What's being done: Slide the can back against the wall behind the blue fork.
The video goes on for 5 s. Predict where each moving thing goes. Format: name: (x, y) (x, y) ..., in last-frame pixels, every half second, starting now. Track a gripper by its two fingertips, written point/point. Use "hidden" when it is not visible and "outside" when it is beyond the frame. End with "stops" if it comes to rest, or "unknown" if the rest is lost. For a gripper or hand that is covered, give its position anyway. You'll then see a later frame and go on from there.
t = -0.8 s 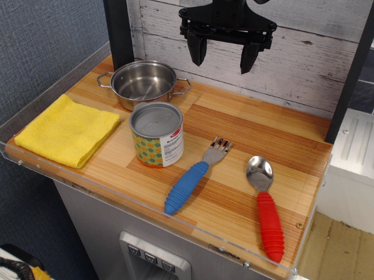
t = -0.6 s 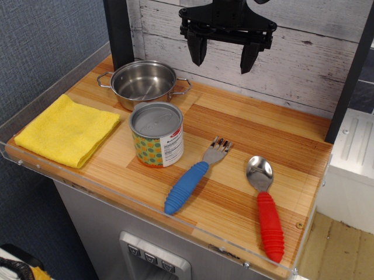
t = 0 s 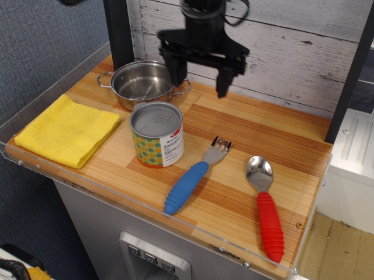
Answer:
dotted tin can: (157, 135) (157, 135) (157, 135) (157, 135) (159, 132) (165, 124) (176, 114) (189, 109) (203, 106) (225, 102) (241, 101)
black robot gripper: (177, 87)/(221, 97) (138, 96)/(175, 113) (107, 111)/(138, 133) (97, 128)/(124, 153) (106, 131)/(131, 155) (120, 123)/(145, 146) (137, 111)/(161, 133) (152, 104)/(175, 126) (167, 99)/(190, 121) (188, 93)/(211, 115) (203, 91)/(227, 113)

